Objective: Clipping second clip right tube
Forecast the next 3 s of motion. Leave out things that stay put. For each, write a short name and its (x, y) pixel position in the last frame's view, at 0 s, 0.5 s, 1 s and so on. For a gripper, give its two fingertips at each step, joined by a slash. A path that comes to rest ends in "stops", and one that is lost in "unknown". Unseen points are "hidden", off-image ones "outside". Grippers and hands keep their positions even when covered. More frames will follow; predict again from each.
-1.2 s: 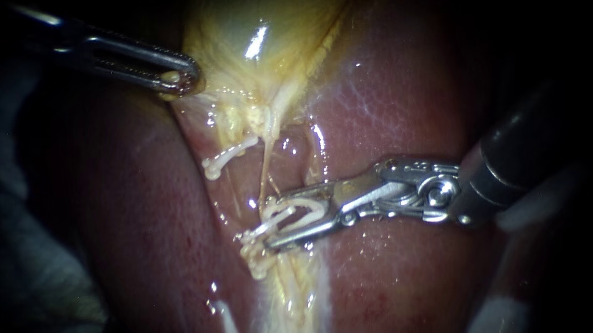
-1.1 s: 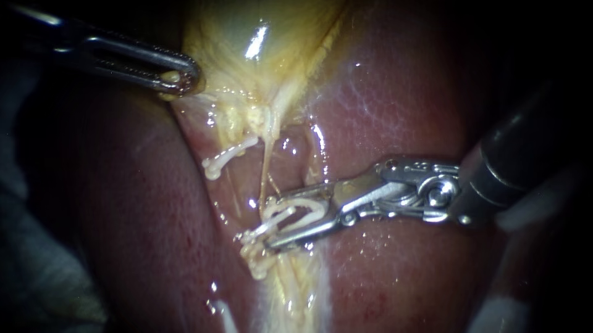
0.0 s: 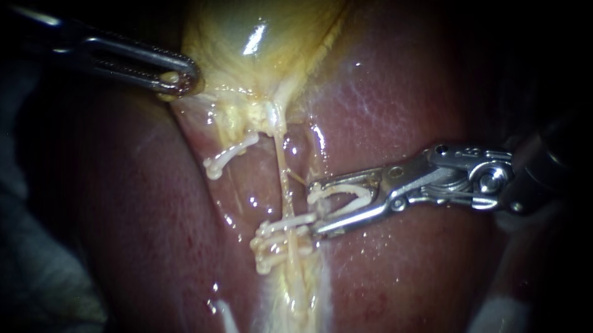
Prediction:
white surgical clip: (340, 201) (328, 198) (316, 196) (303, 195) (287, 201) (276, 216) (273, 228)
right gripper: (309, 183)/(313, 230) (300, 183)/(302, 225) (290, 182)/(290, 219) (279, 183)/(276, 216) (262, 189)/(257, 223) (247, 206)/(246, 240) (243, 221)/(246, 253)

